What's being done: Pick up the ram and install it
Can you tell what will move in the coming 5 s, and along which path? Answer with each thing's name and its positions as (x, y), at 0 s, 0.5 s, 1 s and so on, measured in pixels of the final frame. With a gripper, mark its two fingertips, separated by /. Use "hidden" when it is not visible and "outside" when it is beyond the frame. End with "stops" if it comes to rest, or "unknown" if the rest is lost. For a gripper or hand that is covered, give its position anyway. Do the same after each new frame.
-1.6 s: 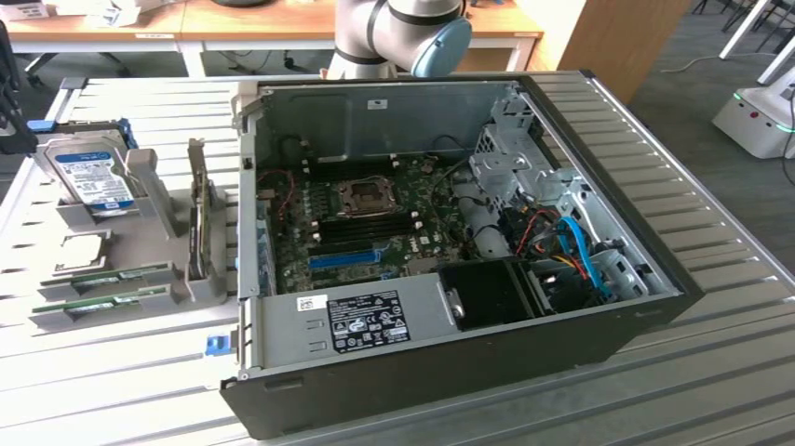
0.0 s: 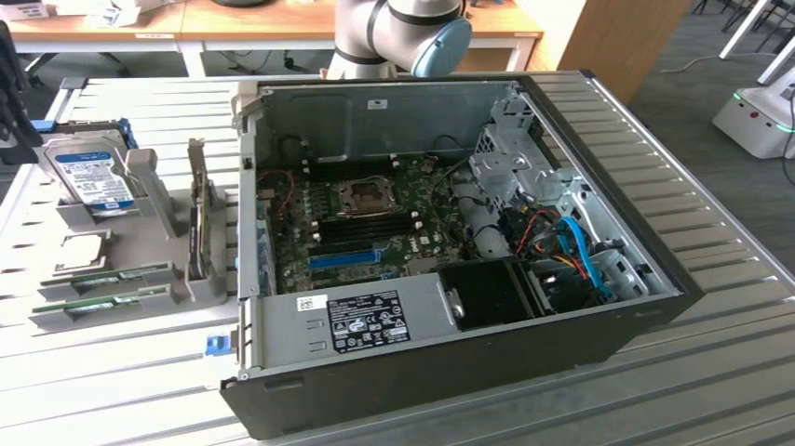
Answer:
black robot gripper: (17, 164)/(25, 155) (21, 170)/(28, 161) (24, 176)/(31, 167) (27, 182)/(34, 173) (30, 188)/(37, 180) (33, 195)/(41, 186) (36, 201)/(44, 192) (40, 207)/(47, 198) (44, 212)/(51, 203) (47, 218)/(54, 209) (51, 224)/(58, 214)

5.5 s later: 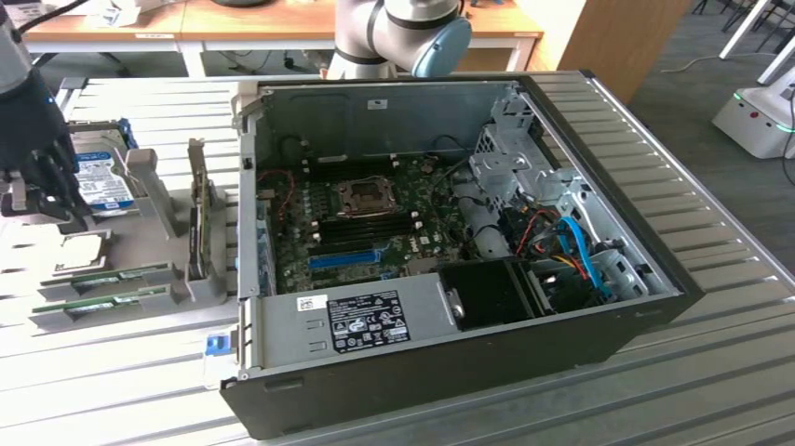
black robot gripper: (55, 229)/(61, 219) (60, 234)/(66, 224) (64, 239)/(70, 230) (69, 245)/(74, 235) (73, 250)/(78, 240) (77, 254)/(82, 244) (78, 256)/(83, 246) (77, 258)/(82, 248) (74, 264)/(79, 254) (71, 271)/(76, 260) (68, 276)/(73, 265)

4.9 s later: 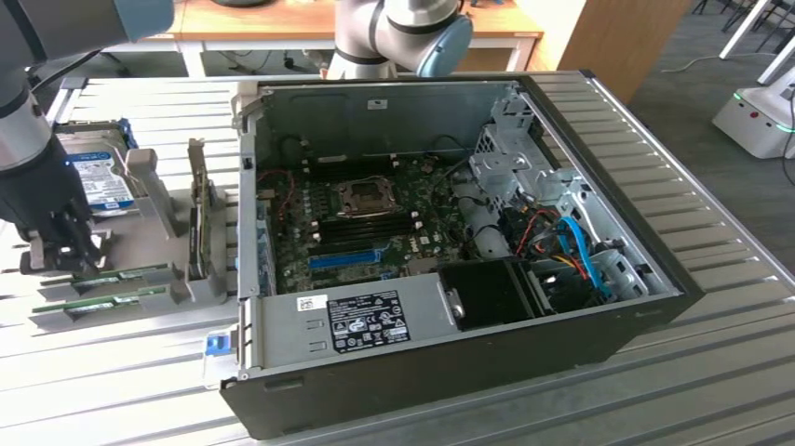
black robot gripper: (68, 276)/(73, 265) (66, 284)/(71, 273) (64, 290)/(69, 279) (62, 295)/(67, 284) (64, 296)/(68, 285) (65, 298)/(70, 286) (66, 298)/(71, 287) (65, 301)/(70, 290) (66, 305)/(71, 293) (68, 307)/(73, 296) (71, 310)/(76, 299)

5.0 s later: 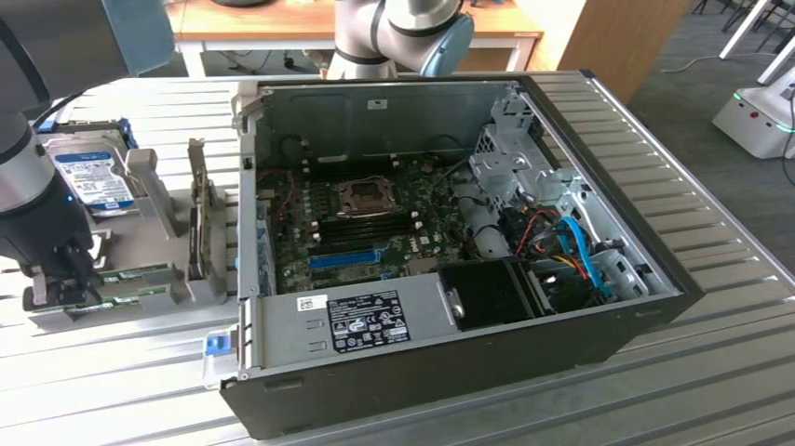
black robot gripper: (71, 310)/(76, 299) (74, 312)/(79, 301) (78, 313)/(82, 302) (82, 313)/(86, 302) (86, 313)/(90, 302) (91, 312)/(94, 301) (97, 311)/(101, 300) (100, 309)/(104, 298) stops

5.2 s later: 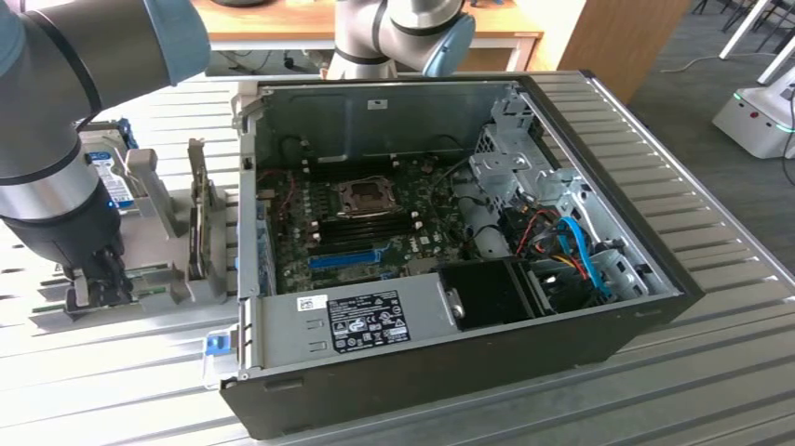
black robot gripper: (102, 306)/(104, 299) (102, 305)/(104, 299) (102, 304)/(104, 299) (102, 304)/(103, 299) (102, 304)/(103, 299) (102, 303)/(103, 298) (102, 302)/(103, 297) (100, 300)/(102, 295) (99, 297)/(100, 292) (97, 294)/(98, 289) (95, 291)/(96, 286)

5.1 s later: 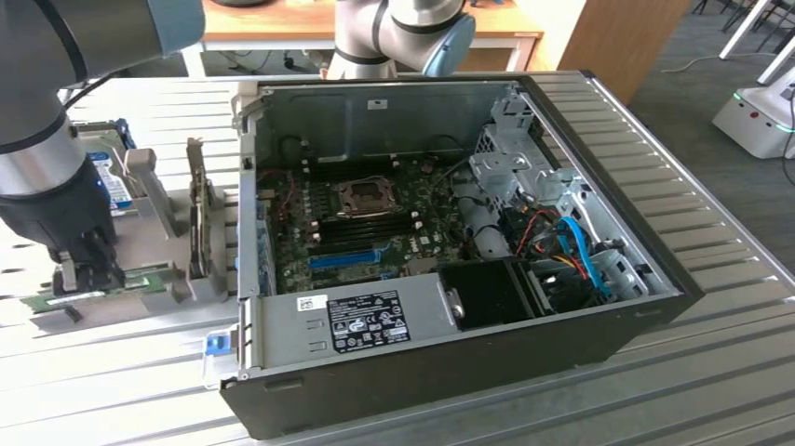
green RAM stick: (94, 291) (91, 286) (87, 281) (82, 274) (77, 267) (72, 259) (66, 251) (61, 244) (57, 237) (53, 230) (49, 223)
black robot gripper: (94, 290)/(96, 285) (91, 285)/(92, 280) (87, 279)/(88, 274) (82, 273)/(84, 268) (77, 265)/(78, 260) (72, 257)/(73, 252) (66, 249)/(68, 244) (61, 241)/(63, 236) (57, 234)/(58, 229) (53, 227)/(54, 222) (49, 219)/(50, 214)

